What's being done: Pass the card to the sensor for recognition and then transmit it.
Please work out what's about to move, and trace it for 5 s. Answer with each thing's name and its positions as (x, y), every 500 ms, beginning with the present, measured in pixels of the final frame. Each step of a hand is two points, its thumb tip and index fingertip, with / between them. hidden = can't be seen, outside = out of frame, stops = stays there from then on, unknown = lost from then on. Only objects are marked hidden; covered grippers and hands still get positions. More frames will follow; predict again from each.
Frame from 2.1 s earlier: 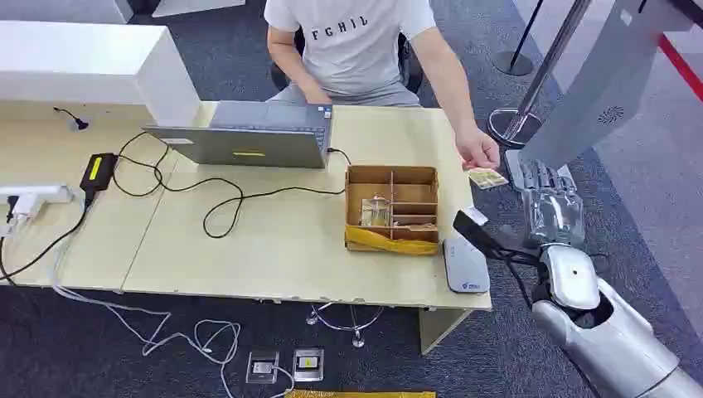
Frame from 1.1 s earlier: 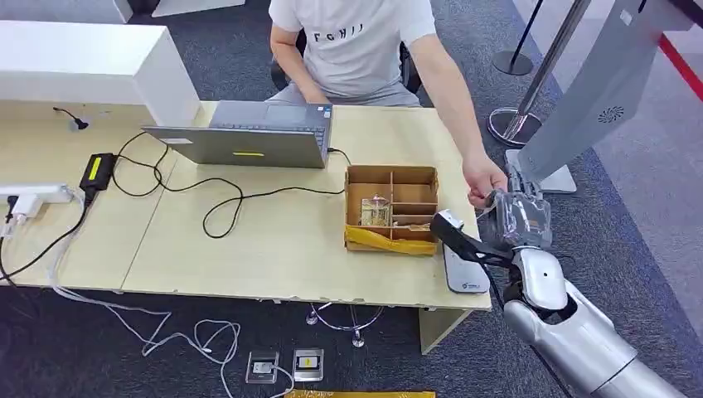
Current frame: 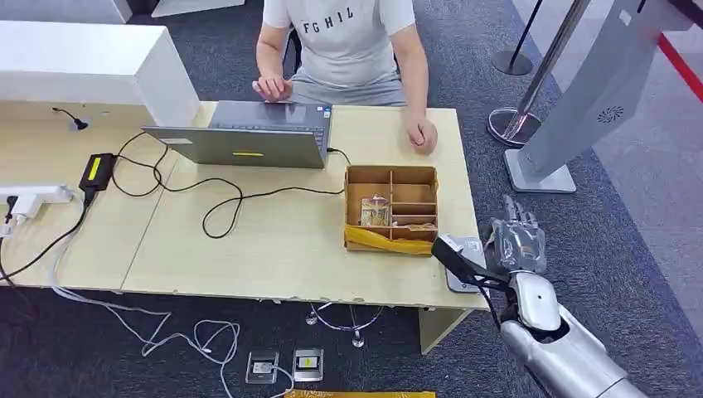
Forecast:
yellow printed card: (493, 240) (483, 249) (483, 250) (496, 222) (503, 181) (470, 181) (450, 184) (427, 151) (393, 120) (380, 130) (382, 133)
gray card reader: (466, 265) (464, 265) (460, 263) (453, 256) stops
robot hand: (488, 237)/(506, 196) (477, 244)/(494, 213) (478, 245)/(498, 214) (493, 219)/(516, 177) (498, 177)/(523, 131) (462, 174)/(484, 129) (444, 176)/(464, 133) (431, 191)/(448, 141) (434, 207)/(449, 147) (455, 208)/(474, 146) (455, 215)/(476, 151)
human hand on the left: (289, 87)/(282, 91) (288, 97)/(282, 108) (288, 99)/(282, 111) (289, 96)/(284, 107) (311, 88)/(309, 98) (327, 96)/(326, 104) (325, 100)/(323, 107) (326, 99)/(325, 106) (325, 90)/(325, 98) (310, 85)/(307, 96) (291, 93)/(285, 107)
human hand on the right: (418, 143)/(416, 148) (406, 130)/(408, 136) (403, 130)/(406, 136) (401, 130)/(405, 136) (405, 126)/(408, 133) (418, 135)/(427, 150) (428, 156)/(438, 168) (422, 141)/(430, 146) (399, 117)/(406, 122) (383, 128)/(392, 136) (376, 132)/(390, 140)

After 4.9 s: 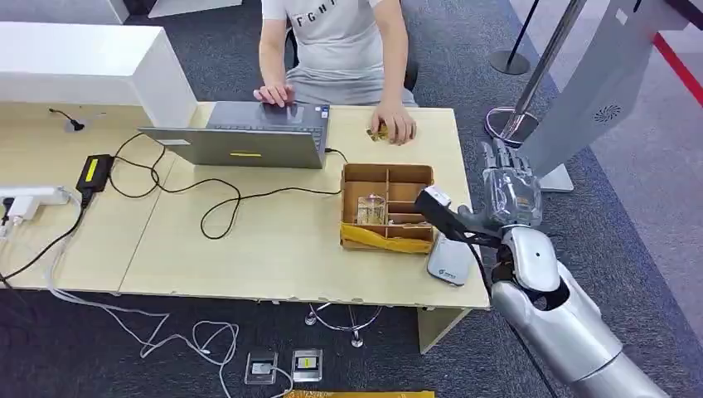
robot hand: (462, 208)/(484, 143) (437, 234)/(456, 170) (423, 247)/(442, 186) (412, 257)/(431, 198) (401, 259)/(422, 199) (397, 259)/(415, 199) (400, 259)/(415, 200) (402, 259)/(414, 202) (398, 232)/(412, 200) (390, 229)/(401, 201) (379, 259)/(390, 200)

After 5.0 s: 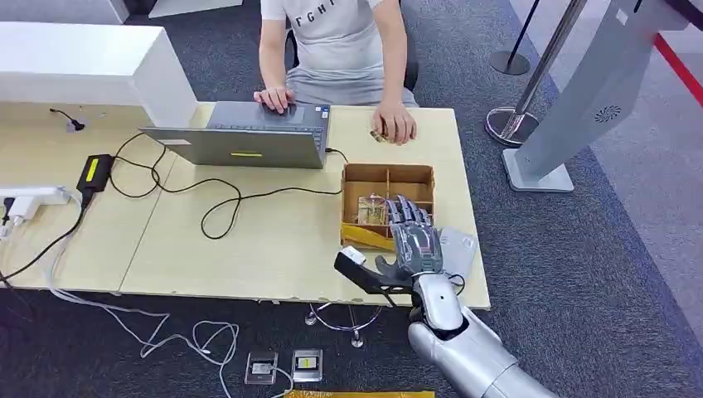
tan printed card: hidden (411, 225) (411, 225) (411, 225) (412, 225) (400, 201) (390, 180) (390, 177) (394, 178) (399, 169) (385, 114)
robot hand: (379, 259)/(390, 200) (388, 252)/(402, 194) (396, 250)/(409, 191) (410, 223)/(422, 190) (414, 215)/(425, 186) (405, 185)/(420, 150) (394, 163)/(413, 121) (394, 161)/(413, 119) (398, 166)/(415, 127) (402, 182)/(420, 130) (425, 202)/(440, 139)
human hand on the right: (378, 132)/(391, 141) (378, 132)/(391, 141) (378, 132)/(391, 141) (378, 132)/(391, 141) (378, 132)/(391, 141) (378, 132)/(391, 141) (378, 131)/(391, 140) (374, 118)/(386, 134) (386, 151)/(393, 161) (396, 157)/(401, 164) (388, 110)/(385, 120)

